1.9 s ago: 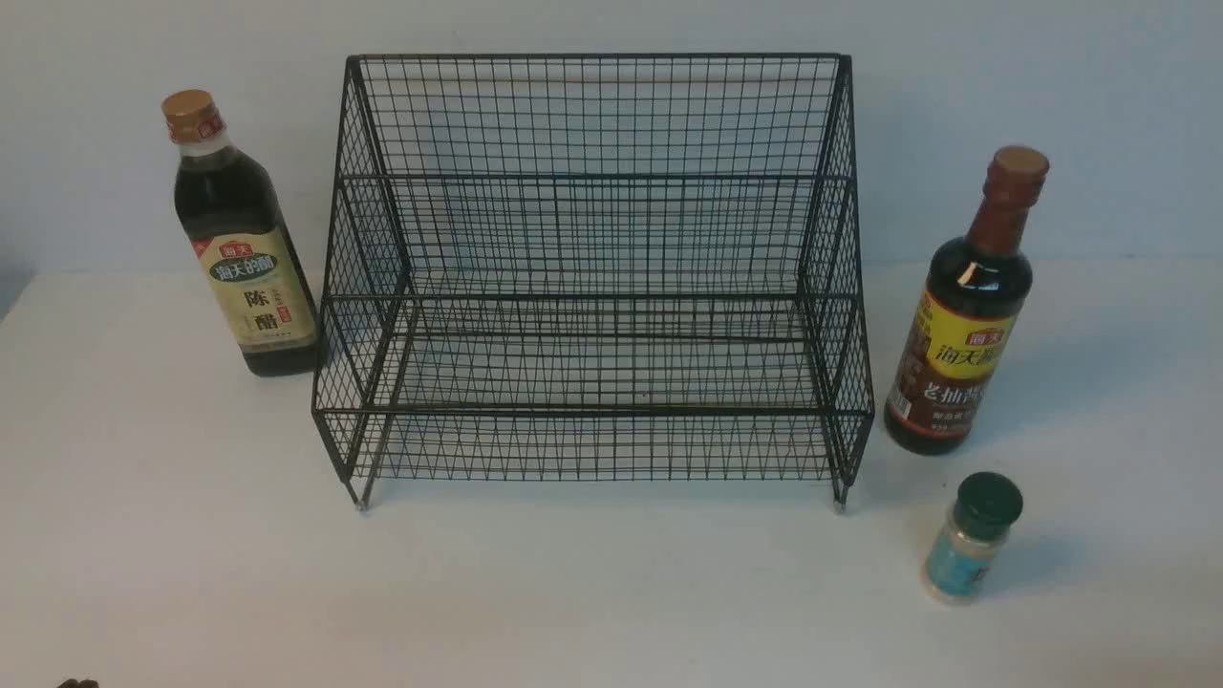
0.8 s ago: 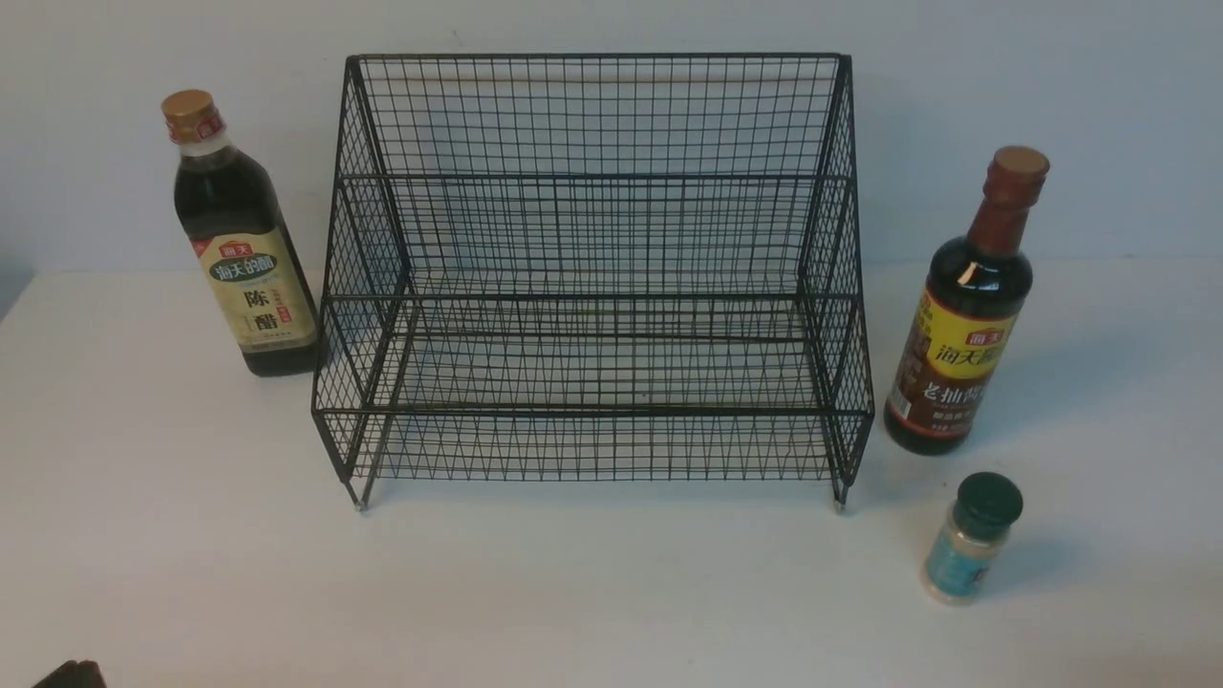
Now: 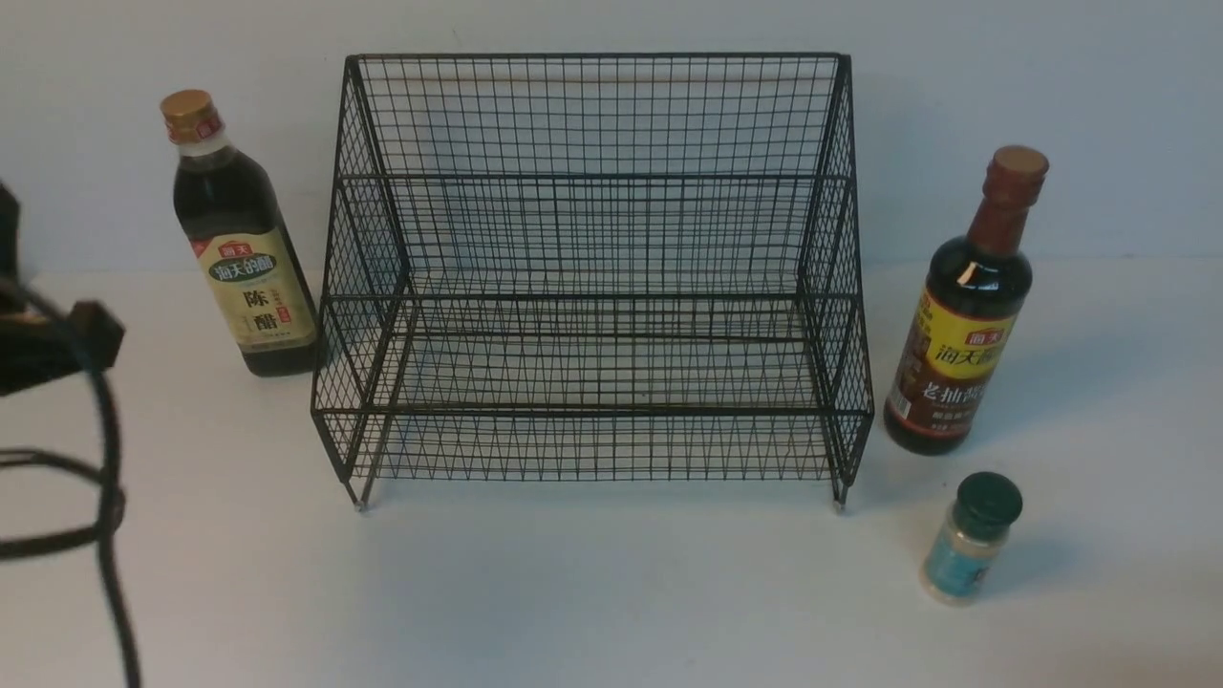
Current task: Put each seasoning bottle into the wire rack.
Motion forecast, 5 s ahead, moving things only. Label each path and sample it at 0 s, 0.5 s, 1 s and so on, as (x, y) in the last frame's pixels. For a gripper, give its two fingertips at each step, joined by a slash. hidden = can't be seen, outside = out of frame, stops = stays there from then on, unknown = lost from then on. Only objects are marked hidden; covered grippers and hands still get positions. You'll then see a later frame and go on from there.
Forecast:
vinegar bottle with beige label: (243, 239) (243, 239) (243, 239) (243, 239) (243, 239) (202, 195) (140, 76) (315, 73) (415, 170) (440, 239) (453, 241)
robot's left gripper: outside (87, 70)/(88, 70) (114, 74)/(131, 76) (131, 91)/(221, 90) (148, 94)/(233, 88) (174, 107)/(221, 104) outside outside outside (414, 97)/(461, 103) (341, 40)/(424, 51)

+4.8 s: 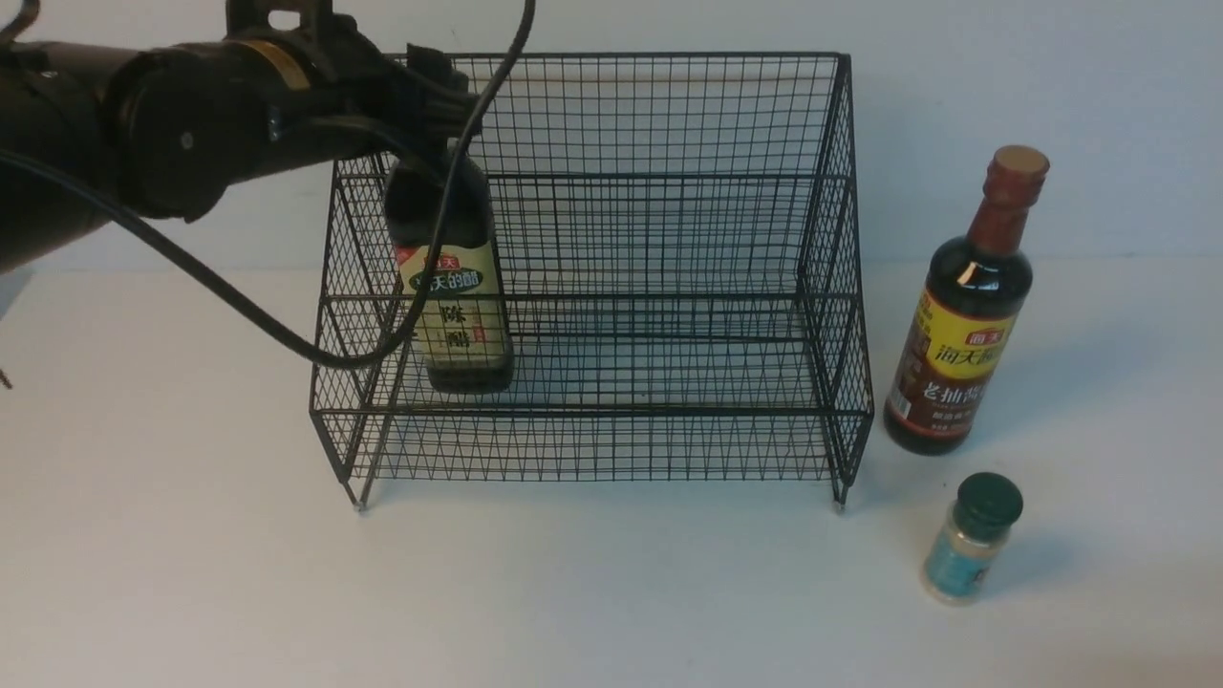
robot's left gripper: (391, 78)/(462, 87) outside outside outside outside stops
robot's right gripper: outside outside outside outside outside outside outside outside outside (1136, 193)/(1156, 190) (1019, 195)/(1104, 189)

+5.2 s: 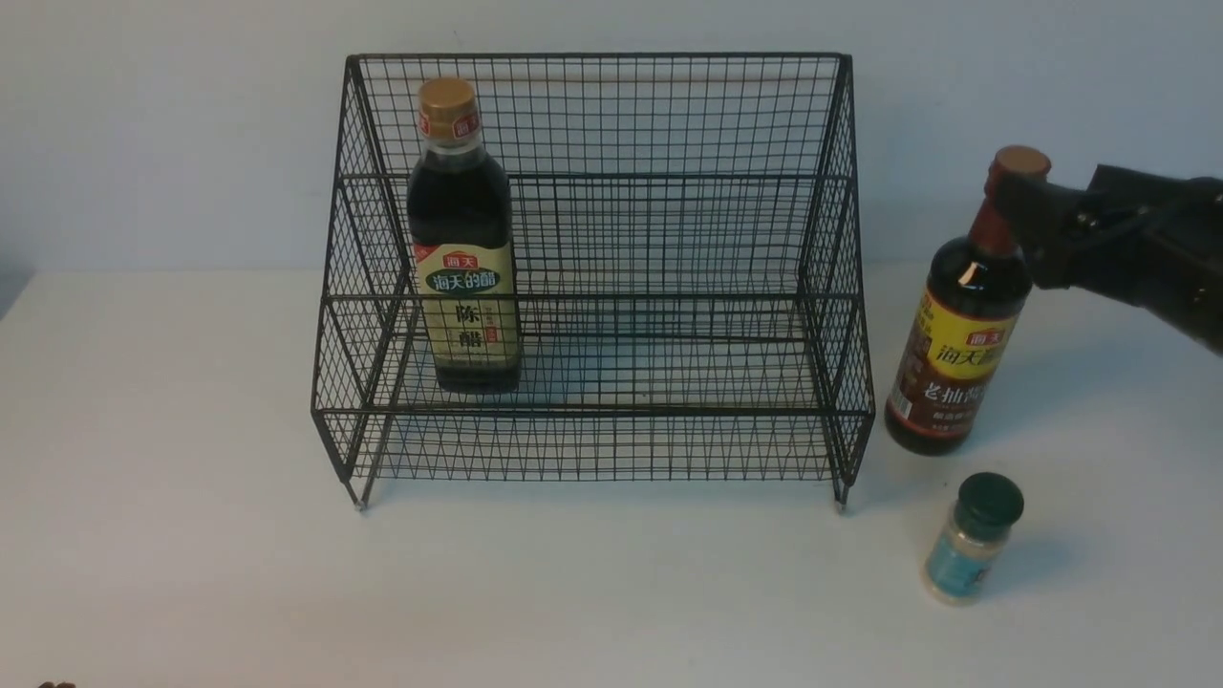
soy sauce bottle with yellow and brown label: (967, 312) (971, 308) (966, 181) (961, 54) (913, 0) (844, 0) (796, 0) (794, 8) (763, 84) (751, 107) (750, 96)
robot's right gripper: (1003, 193)/(1087, 188) (968, 209)/(1022, 202) (989, 191)/(1030, 178) outside outside outside outside outside outside outside outside

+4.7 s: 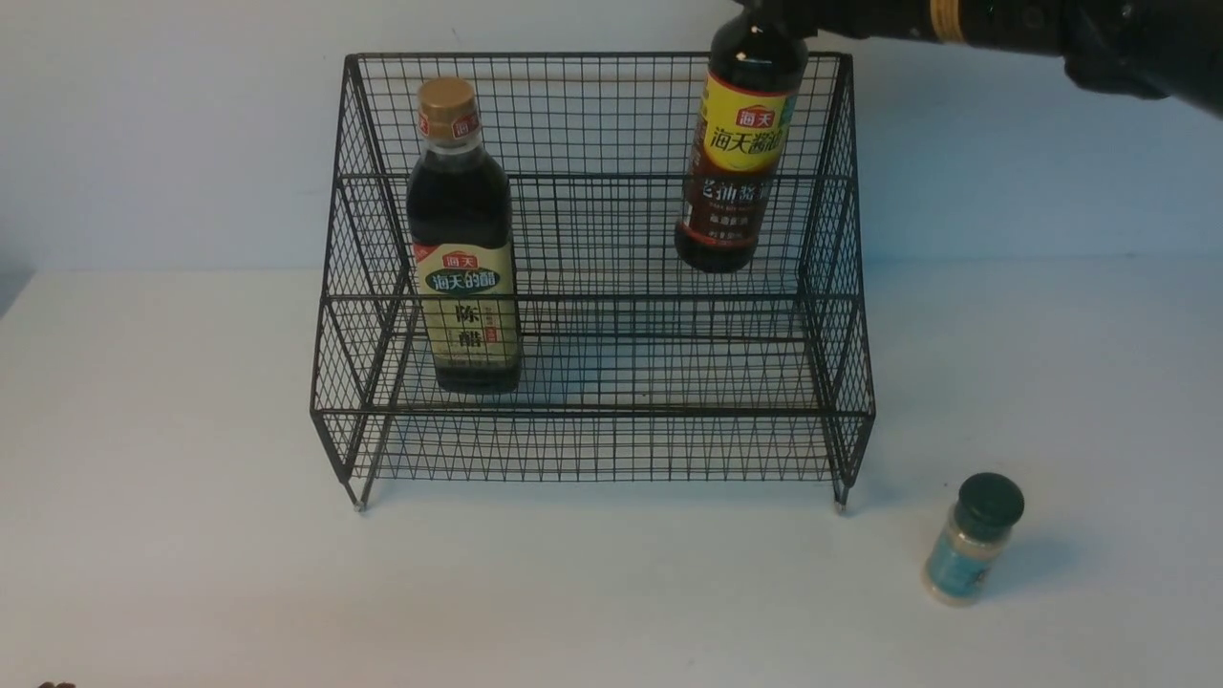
soy sauce bottle with yellow and brown label: (749, 109) (751, 88) (753, 67) (795, 125) (779, 155) (764, 175) (752, 182) stops
robot's right gripper: outside outside outside (770, 2)/outside (753, 42)/(790, 36) (749, 52)/(785, 48) (745, 16)/(815, 8) outside (1139, 223)/(1140, 223) (1087, 422)/(1127, 414) (972, 462)/(1048, 443)

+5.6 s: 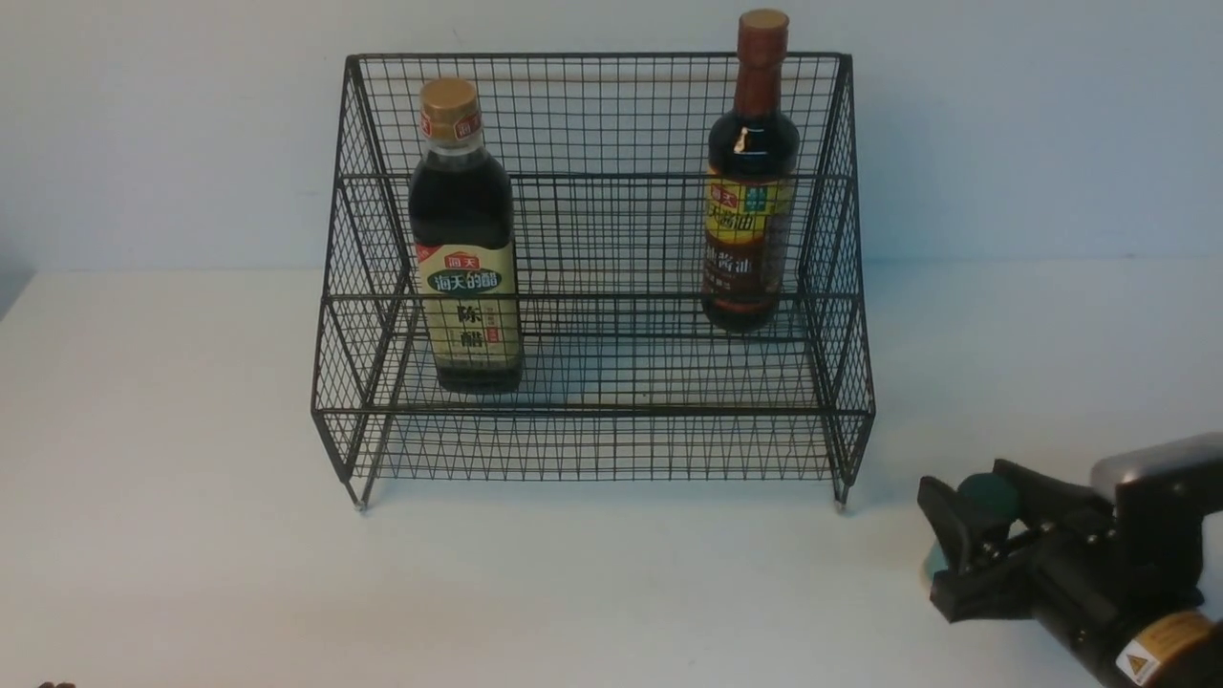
small spice jar with green cap: (973, 539) (992, 429) (1011, 320) (909, 266) (834, 315) (759, 365) (756, 382) (755, 392) stops
robot's right gripper: (932, 493)/(994, 477) (964, 456)/(1012, 444) (1017, 260)/(1074, 246) (805, 184)/(855, 168) (738, 260)/(781, 246) (725, 309)/(766, 295) (718, 316)/(769, 298) (755, 243)/(815, 224) (1115, 165)/(1116, 164) outside outside

